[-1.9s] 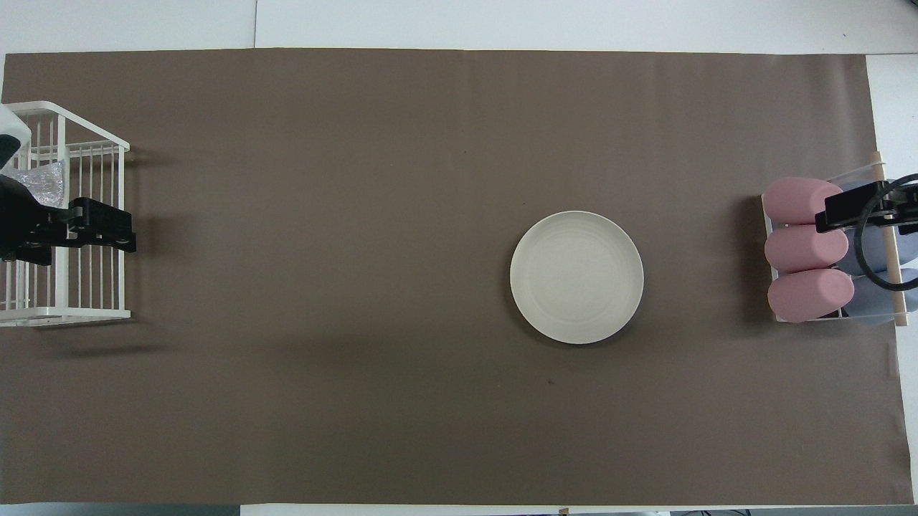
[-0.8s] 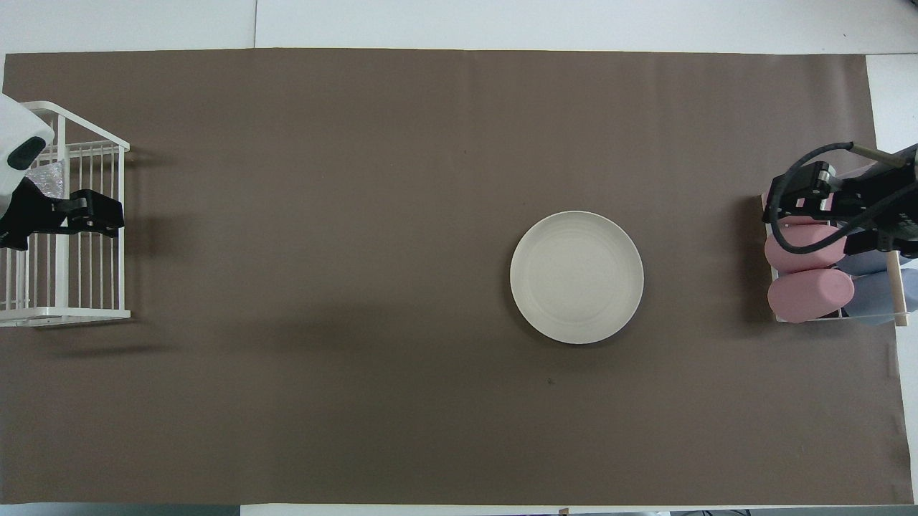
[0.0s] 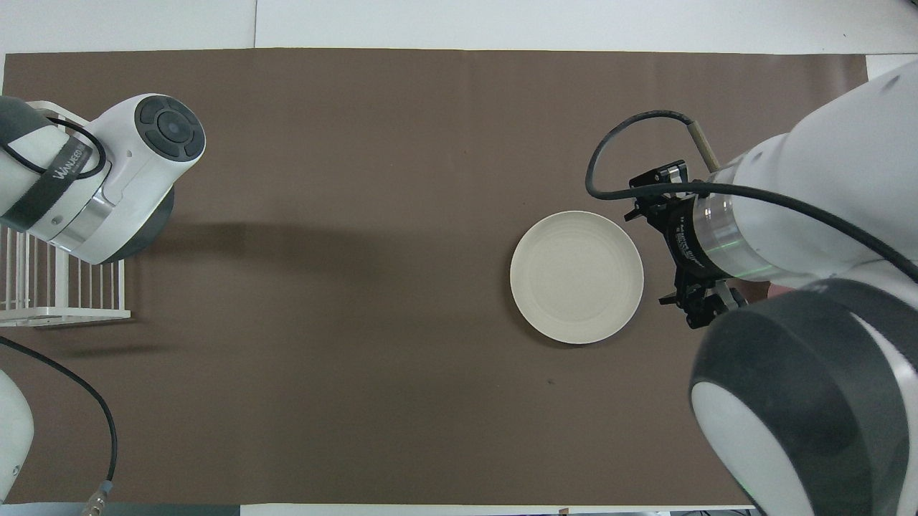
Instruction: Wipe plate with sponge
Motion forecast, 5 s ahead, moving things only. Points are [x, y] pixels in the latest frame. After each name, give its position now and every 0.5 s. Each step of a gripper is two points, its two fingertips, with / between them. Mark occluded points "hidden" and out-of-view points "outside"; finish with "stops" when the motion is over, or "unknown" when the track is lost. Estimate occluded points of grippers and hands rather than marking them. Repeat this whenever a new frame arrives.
silver mesh sponge: hidden hidden hidden hidden [119, 209] [191, 221] [275, 256] hidden hidden hidden [356, 297]
robot's left gripper: [94, 188]/[18, 180] [70, 182]/[12, 175] [43, 178]/[40, 178] [32, 160]/[28, 160] [102, 177]/[99, 177] [165, 186]/[163, 188] [249, 236]/[248, 238] [289, 248]/[290, 250] [320, 262]/[321, 264] [328, 270]/[328, 272] [328, 271]/[329, 273]
robot's right gripper: [665, 294]/[633, 219] [614, 295]/[593, 216] [568, 294]/[559, 215] [557, 294]/[552, 215] [552, 298]/[547, 220] [533, 310]/[524, 234] [500, 298]/[494, 222] [429, 318]/[421, 245] [391, 340]/[378, 266] [383, 340]/[369, 266] [383, 328]/[370, 256]

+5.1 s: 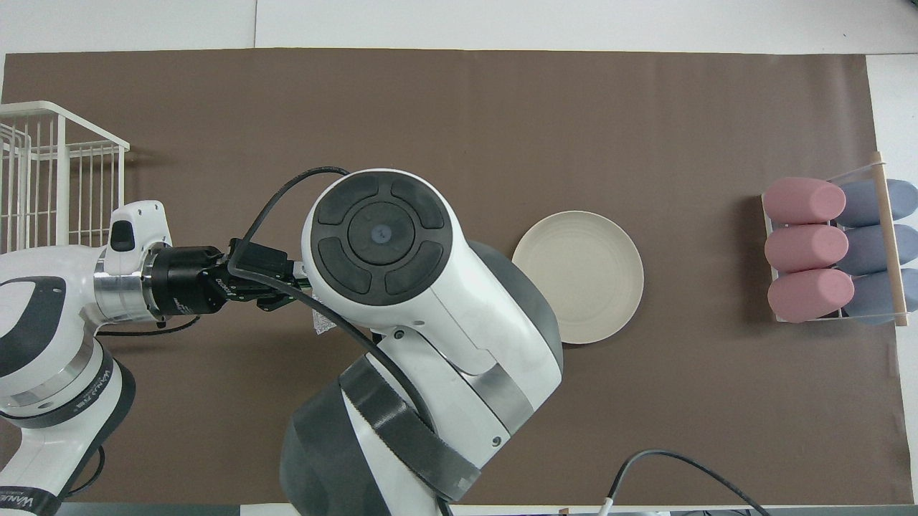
silver mesh sponge: [356, 297] [356, 297] [360, 296] [374, 290] [422, 267] [530, 254] [543, 286] [539, 295] [570, 290] [588, 285] [565, 292]
robot's left gripper: [328, 272]/[329, 273] [328, 272]/[329, 274] [332, 275]/[332, 276] [331, 271]/[338, 287] [303, 262]/[315, 297] [257, 256]/[236, 291] [181, 265]/[116, 279] [172, 265]/[104, 279] stops
robot's right gripper: [385, 326]/[373, 256] [387, 320]/[378, 271] [388, 308]/[383, 282] [393, 294]/[391, 284] [438, 261]/[437, 253] [553, 250]/[552, 243] [560, 282]/[559, 277] [552, 290]/[551, 284] [585, 278]/[583, 273] [612, 273]/[609, 268] [578, 284]/[576, 279]

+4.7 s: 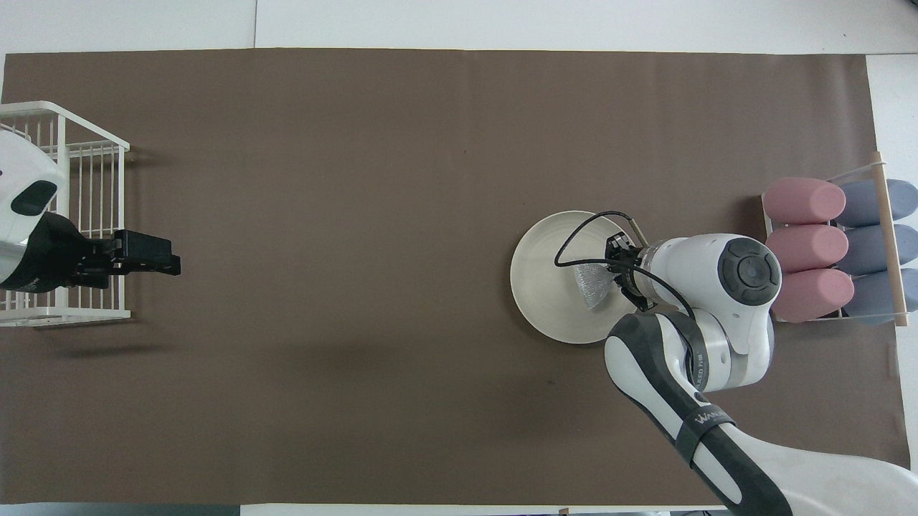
silver mesh sponge: [594, 284] [551, 297] [543, 301] [577, 289] [594, 284] [569, 288] [534, 293] [526, 279] [477, 288] [437, 299] [427, 305]
robot's left gripper: [172, 265]/[104, 279] [172, 265]/[104, 279] [172, 265]/[104, 279] [172, 265]/[104, 279] [172, 265]/[104, 279] [173, 265]/[105, 278] [171, 263]/[103, 277] [171, 263]/[102, 277] [205, 261]/[155, 281] [284, 263]/[258, 281] [352, 296]/[336, 301]
robot's right gripper: [610, 273]/[608, 268] [564, 290]/[562, 285] [554, 293]/[552, 288] [597, 275]/[594, 270] [612, 272]/[609, 267] [583, 278]/[580, 273] [549, 284]/[547, 279] [543, 276]/[541, 270] [479, 280]/[478, 273] [461, 303]/[460, 296] [450, 312]/[450, 305]

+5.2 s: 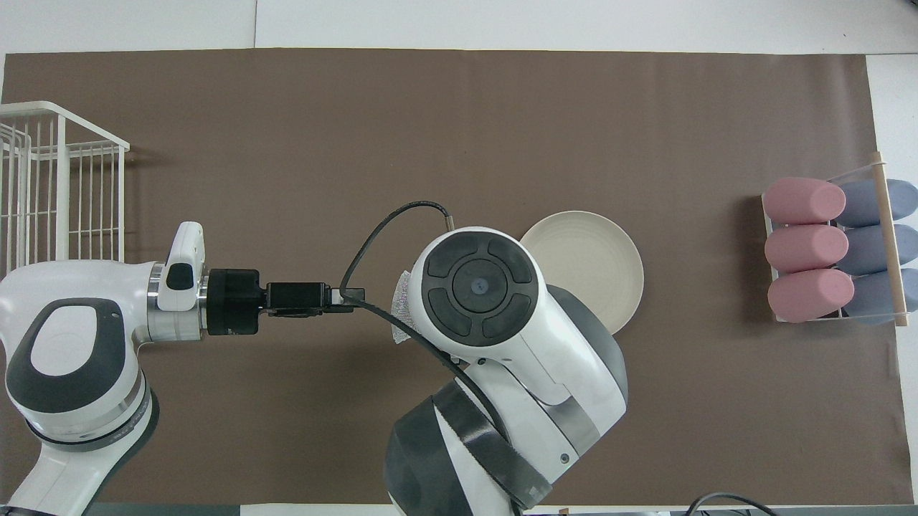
silver mesh sponge: [427, 305] [429, 305] [430, 304] [432, 303] [433, 302] [433, 302] [399, 284] [333, 280] [269, 283] hidden [79, 244]
robot's left gripper: [361, 295]/[351, 301] [392, 307]/[381, 312] [408, 310]/[398, 314] [416, 314]/[414, 315] [415, 313]/[414, 313] [413, 311]/[412, 311] [379, 295]/[377, 296] [318, 284]/[315, 285] [256, 286]/[252, 287] [202, 303]/[198, 303] [113, 279]/[108, 278]
robot's right gripper: [450, 312]/[450, 304] [450, 311]/[450, 303] [451, 310]/[451, 302] [453, 308]/[453, 300] [452, 305]/[451, 295] [474, 310]/[464, 251] [607, 292]/[558, 237] [733, 254]/[661, 232] [812, 230]/[739, 228] [814, 230]/[742, 229] [865, 234]/[793, 239]

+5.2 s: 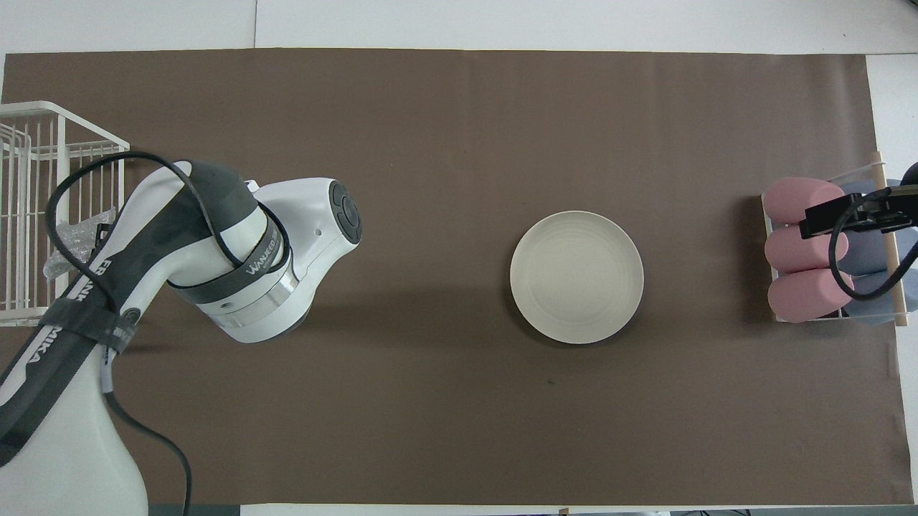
silver mesh sponge: [79, 244] [37, 211] [23, 198] [23, 194] [24, 192] [24, 192] hidden hidden [37, 196] stops
robot's left gripper: [95, 257]/[91, 256] [51, 221]/[47, 220] [45, 206]/[41, 205] [41, 205]/[37, 204] [58, 210]/[32, 204] [93, 216]/[27, 199] [96, 200]/[11, 196] [113, 195]/[31, 211] [117, 218]/[39, 233] [126, 225]/[50, 236] [111, 233]/[31, 245]

